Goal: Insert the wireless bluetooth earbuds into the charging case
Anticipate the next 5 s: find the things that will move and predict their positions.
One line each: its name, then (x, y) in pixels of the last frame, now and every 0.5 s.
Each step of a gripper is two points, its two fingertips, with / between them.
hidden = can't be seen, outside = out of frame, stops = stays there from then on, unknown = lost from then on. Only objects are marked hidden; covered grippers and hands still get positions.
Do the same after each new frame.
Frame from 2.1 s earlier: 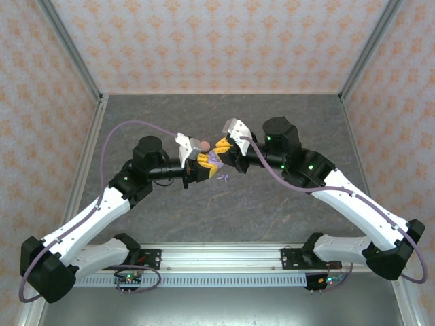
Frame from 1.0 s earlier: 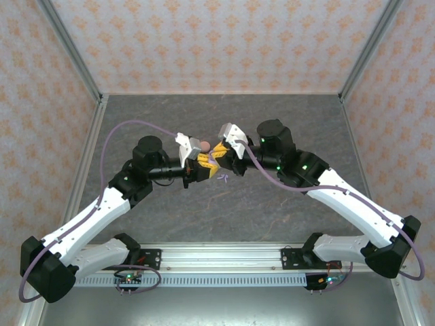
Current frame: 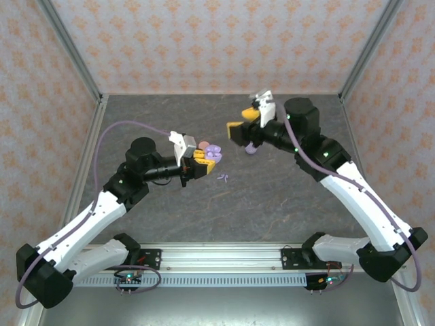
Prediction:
round purple charging case: (213, 153) (207, 153) (205, 153) (204, 153) (204, 153) (203, 153) (203, 151) (209, 149) stops
purple earbud: (210, 155) (205, 155) (202, 155) (202, 155) (201, 155) (201, 155) (200, 153) (206, 150) stops
robot's left gripper: (213, 158)/(214, 162) (208, 157)/(210, 161) (205, 158)/(207, 161) (205, 158)/(206, 162) (204, 157)/(206, 161) (204, 158)/(205, 161) (203, 155)/(205, 159) (210, 152)/(212, 156) stops
robot's right gripper: (228, 126)/(242, 115) (218, 152)/(230, 151) (199, 158)/(208, 156) (196, 165)/(204, 162) (197, 164)/(202, 162) (200, 165)/(204, 163) (220, 143)/(224, 143) (239, 120)/(242, 120) (216, 134)/(219, 133) (214, 138)/(217, 137) (213, 139)/(216, 138)

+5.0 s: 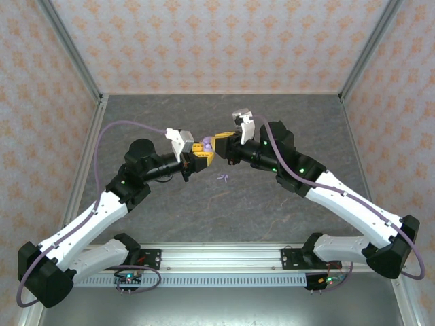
round purple charging case: (209, 145) (209, 145) (209, 145) (209, 145) (209, 145) (209, 146) (205, 144) (201, 140) (194, 141) (190, 158) (192, 168)
robot's left gripper: (211, 150)/(213, 153) (211, 149)/(213, 152) (210, 149)/(212, 152) (210, 149)/(212, 152) (211, 150)/(212, 153) (211, 150)/(212, 153) (211, 150)/(212, 153) (209, 147)/(211, 150) (194, 144)/(196, 146) (191, 165)/(193, 165) (192, 174)/(194, 174)
robot's right gripper: (213, 139)/(216, 138) (210, 143)/(218, 138) (227, 129)/(244, 122) (220, 140)/(231, 134) (207, 144)/(214, 138) (208, 142)/(213, 136) (216, 147)/(219, 138) (235, 131)/(252, 127) (255, 139)/(277, 143) (255, 140)/(277, 145) (256, 142)/(279, 148)

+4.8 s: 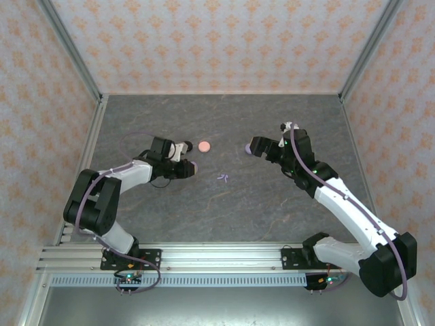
round purple charging case: (251, 148) (251, 148) (251, 148) hidden hidden hidden (252, 149) (241, 149) (230, 158) (225, 163) (224, 162)
robot's left gripper: (192, 172)/(194, 171) (187, 174)/(196, 173) (180, 157)/(193, 156) (163, 141)/(182, 140) (160, 141)/(181, 141) (160, 142)/(181, 141) (160, 142)/(181, 141) (170, 143)/(187, 142) (199, 145)/(209, 147) (213, 153)/(220, 156) (218, 155)/(223, 158)
robot's right gripper: (255, 141)/(277, 147) (258, 146)/(281, 151) (259, 159)/(284, 158) (250, 156)/(272, 151) (244, 150)/(262, 147) (246, 151)/(259, 148) (247, 151)/(256, 148) (239, 148)/(248, 144) (225, 166)/(231, 157) (221, 166)/(228, 156) (220, 165)/(226, 155)

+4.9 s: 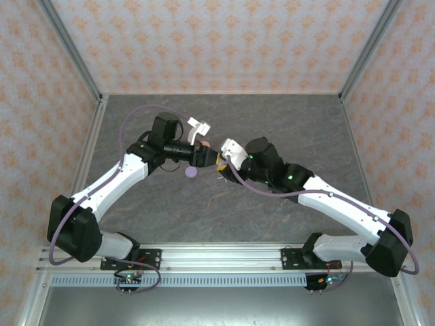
round purple charging case: (224, 162) hidden hidden hidden (213, 147) (211, 144) (211, 144) (211, 147) (212, 151) (213, 154) (212, 156)
robot's left gripper: (217, 155)/(222, 158) (218, 158)/(221, 161) (217, 158)/(219, 160) (211, 150)/(212, 152) (210, 148)/(211, 150) (208, 145)/(209, 147) (207, 146)/(208, 148) (207, 150)/(208, 151) (207, 153)/(208, 155) (209, 155)/(210, 157) (209, 151)/(213, 161)
robot's right gripper: (221, 165)/(227, 156) (218, 164)/(224, 154) (215, 167)/(227, 150) (229, 155)/(245, 136) (220, 148)/(231, 136) (216, 141)/(227, 129) (215, 139)/(226, 128) (218, 150)/(224, 137) (217, 157)/(218, 148) (217, 153)/(217, 149) (217, 154)/(217, 151)

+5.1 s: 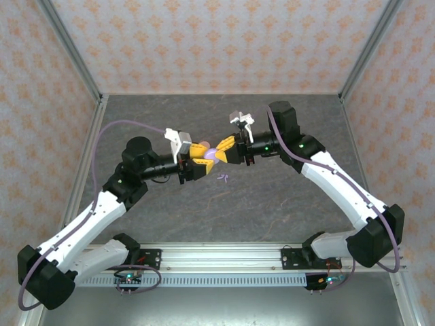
round purple charging case: (211, 156) (212, 154) (212, 155) (212, 153) (211, 152) (208, 151) (205, 150) stops
robot's right gripper: (217, 154)/(217, 151) (217, 154)/(217, 149) (217, 152)/(221, 137) (215, 141)/(222, 128) (222, 135)/(232, 124) (231, 158)/(240, 156) (228, 178)/(235, 177) (224, 173)/(229, 173) (223, 174)/(227, 174) (224, 176)/(229, 175) (226, 177)/(230, 176)

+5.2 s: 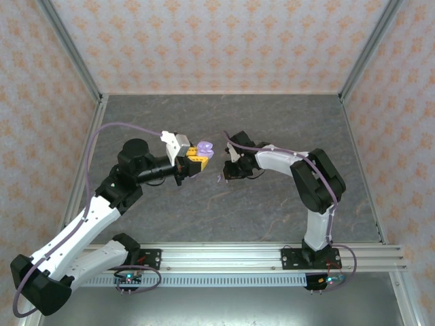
round purple charging case: (205, 150) (207, 148) (210, 146) stops
purple earbud: (226, 179) (225, 165) (223, 152) (222, 139) (219, 140) (217, 142) (217, 142) stops
robot's left gripper: (205, 154)/(207, 158) (206, 152)/(207, 156) (209, 145)/(210, 149) (215, 148)/(217, 152) (216, 149)/(217, 153) (216, 149)/(217, 153) (217, 150)/(218, 154) (217, 151)/(218, 155) (217, 151)/(218, 155) (216, 151)/(218, 154) (214, 149)/(215, 153)
robot's right gripper: (227, 177)/(229, 176) (225, 159)/(228, 159) (237, 136)/(238, 134) (224, 139)/(225, 136) (221, 139)/(222, 136) (220, 141)/(221, 138) (219, 142)/(221, 139) (221, 144)/(222, 141) (221, 146)/(222, 142) (218, 150)/(222, 142) (233, 137)/(245, 128)

